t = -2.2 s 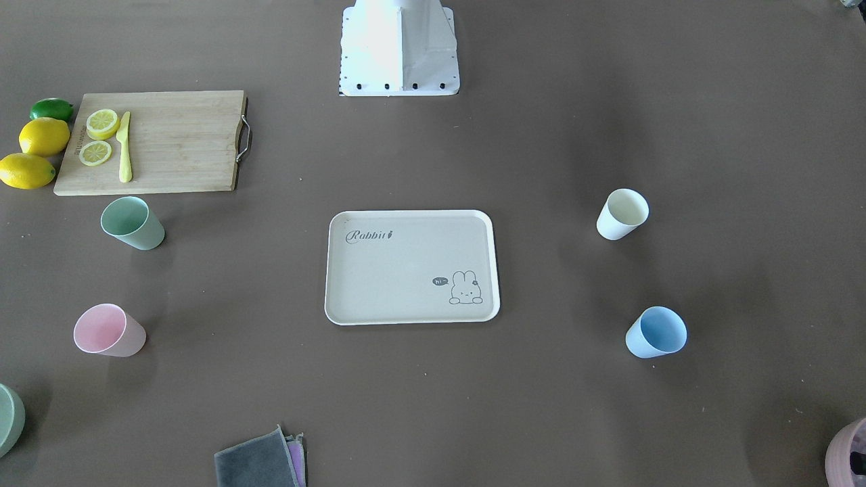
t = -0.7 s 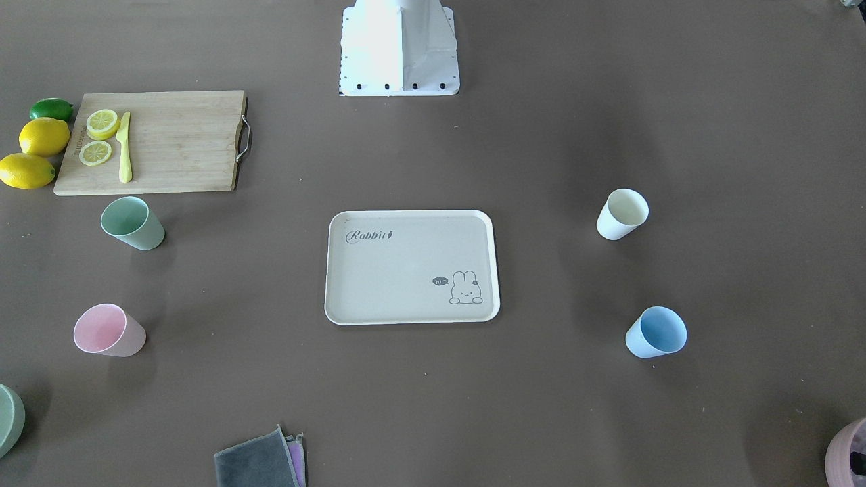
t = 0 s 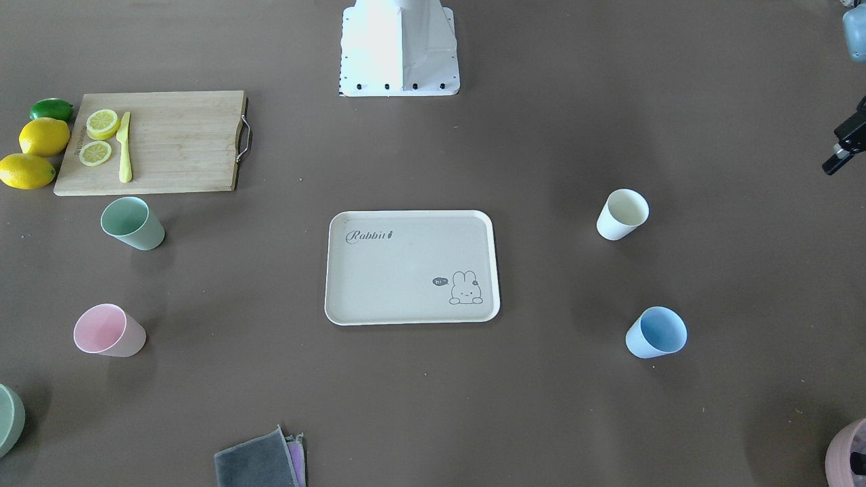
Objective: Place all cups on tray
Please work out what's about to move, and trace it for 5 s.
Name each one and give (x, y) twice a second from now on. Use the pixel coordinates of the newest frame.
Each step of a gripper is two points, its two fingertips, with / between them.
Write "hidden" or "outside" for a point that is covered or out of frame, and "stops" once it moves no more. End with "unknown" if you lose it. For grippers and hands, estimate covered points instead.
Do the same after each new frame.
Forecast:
cream cup: (622, 214) (622, 214) (619, 214) (615, 214) (611, 214) (547, 216) (484, 219) (473, 220) stops
robot's left gripper: outside/(824, 173) (761, 196)/(718, 181) (687, 209)/(645, 201) (663, 221)/(629, 216) (631, 219)/(629, 219) (570, 226)/(569, 225) (497, 222)/(495, 222) (485, 222)/(482, 222) (530, 219)/(489, 214) (675, 206)/(620, 194) (718, 206)/(663, 193)
robot's right gripper: outside outside outside outside outside outside outside outside outside (23, 272)/outside (76, 304)/(20, 308)

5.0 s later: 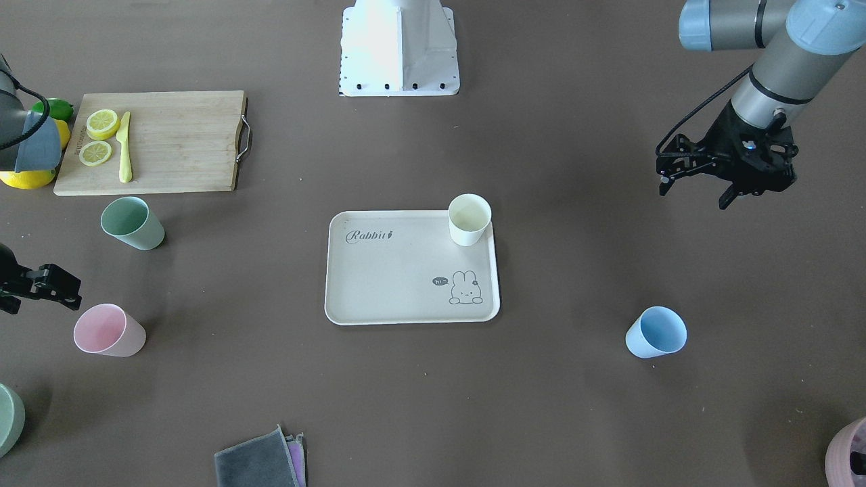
pink cup: (110, 330) (110, 330) (111, 330) (134, 332) (206, 324) (317, 300) (343, 293) (353, 291) stops
robot's left gripper: (718, 206)/(663, 193) (721, 209)/(667, 196) (721, 211)/(667, 197) (720, 217)/(666, 203) (719, 223)/(666, 209) (719, 223)/(666, 209) (717, 224)/(664, 210) (718, 239)/(664, 225) (737, 290)/(681, 281) (736, 331)/(682, 328) (705, 341)/(657, 336)
robot's right gripper: (76, 303)/(19, 307) (98, 325)/(48, 329) (110, 327)/(85, 329) (112, 335)/(110, 336) (202, 330)/(200, 329) (322, 293)/(320, 293) (349, 285)/(337, 282) (346, 290)/(298, 277) (263, 248)/(204, 238) (148, 207)/(82, 203) (104, 184)/(38, 185)

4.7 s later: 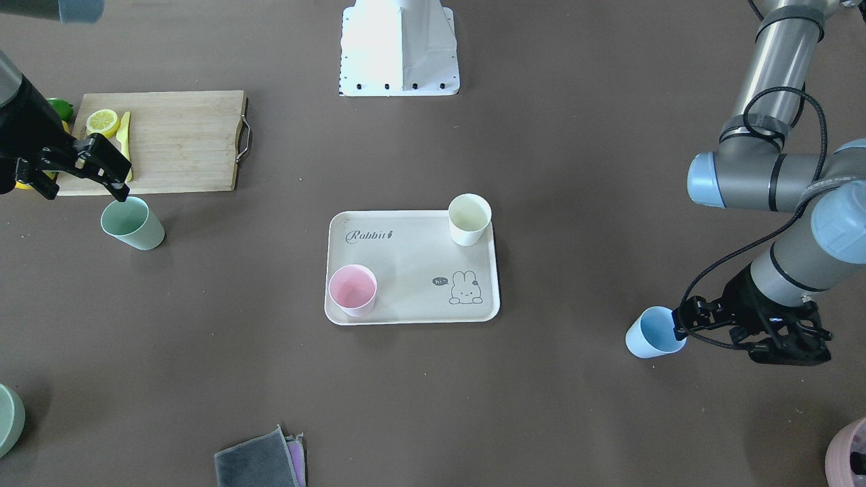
blue cup: (656, 333) (651, 331) (646, 329) (559, 292) (500, 277) (475, 276) stops
robot's left gripper: (727, 340)/(675, 336) (688, 338)/(653, 333) (664, 336)/(661, 336) (594, 301)/(593, 301) (498, 272)/(497, 272) (491, 281)/(483, 280) (537, 281)/(486, 275) (688, 252)/(631, 239) (717, 246)/(659, 232) stops
robot's right gripper: (119, 194)/(53, 193) (97, 182)/(32, 183) (79, 179)/(16, 182) (58, 178)/outside (58, 184)/outside (61, 186)/outside (62, 190)/(1, 194) (110, 207)/(53, 209) (140, 226)/(93, 228) (140, 218)/(95, 220) (123, 214)/(78, 216)

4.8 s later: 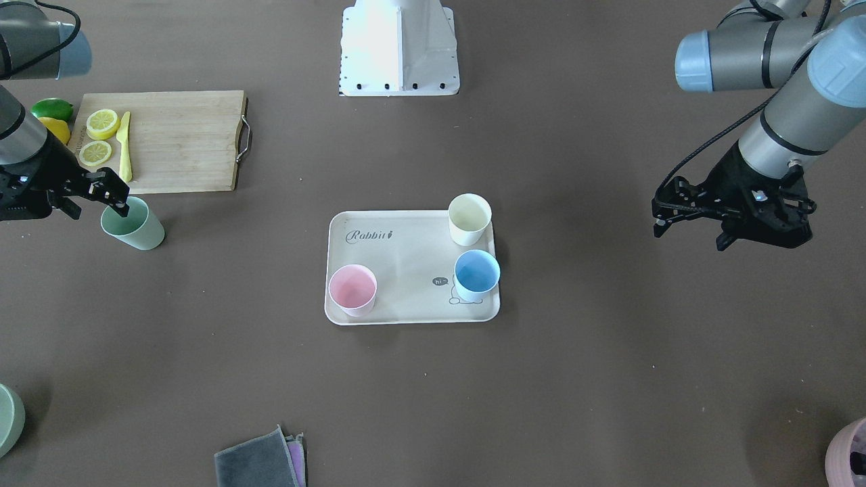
green cup: (133, 223) (133, 223) (140, 221) (174, 218) (249, 224) (323, 230) (364, 233) stops
robot's left gripper: (716, 246)/(658, 233) (716, 246)/(658, 233) (716, 246)/(659, 233) (715, 247)/(657, 234) (713, 247)/(656, 234) (712, 246)/(655, 234) (712, 247)/(655, 234) (757, 247)/(697, 233) outside/(834, 199) outside outside
robot's right gripper: (126, 214)/(81, 216) (124, 217)/(82, 218) (124, 218)/(114, 219) (157, 220)/(154, 220) (265, 215)/(263, 215) (344, 221)/(342, 221) (360, 229)/(334, 224) (277, 232)/(221, 225) (3, 218)/outside outside outside

